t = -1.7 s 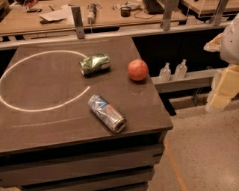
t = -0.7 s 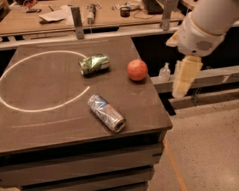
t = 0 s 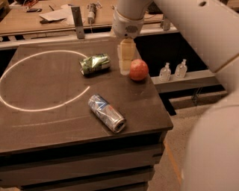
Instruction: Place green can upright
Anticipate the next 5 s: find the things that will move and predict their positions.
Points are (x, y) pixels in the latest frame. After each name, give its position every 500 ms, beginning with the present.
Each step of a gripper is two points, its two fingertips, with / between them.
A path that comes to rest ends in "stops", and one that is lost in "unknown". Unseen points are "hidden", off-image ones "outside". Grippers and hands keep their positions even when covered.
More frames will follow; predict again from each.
green can: (95, 65) (95, 65) (95, 65) (95, 65) (95, 65) (95, 65) (94, 64) (95, 63) (101, 61) (103, 56) (105, 51)
robot gripper: (125, 73)/(122, 61) (102, 70)/(100, 57) (95, 70)/(93, 57) (95, 75)/(93, 60) (95, 81)/(94, 64) (92, 79)/(90, 63) (88, 76)/(87, 63) (87, 74)/(86, 61) (91, 70)/(90, 58) (93, 65)/(91, 52) (94, 59)/(93, 46)

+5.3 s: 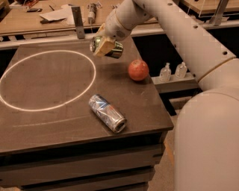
green can: (106, 47) (109, 44) (103, 44) (93, 47) (83, 54) (83, 56) (83, 58) (84, 57) (86, 60) (90, 66) (93, 70)
robot gripper: (96, 56)/(94, 42) (97, 51)/(97, 37) (91, 51)/(90, 37) (81, 54)/(81, 38) (68, 61)/(72, 40) (68, 61)/(73, 41) (67, 59)/(76, 41) (68, 57)/(77, 40) (71, 58)/(81, 44) (76, 62)/(87, 50) (79, 66)/(90, 53)

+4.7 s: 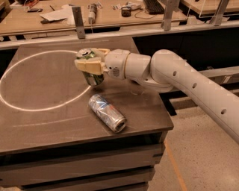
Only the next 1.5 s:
green can: (90, 67) (95, 71) (98, 73) (101, 74)
robot gripper: (76, 63)/(87, 50) (81, 67)/(91, 55) (84, 74)/(100, 56) (87, 81)/(112, 57)

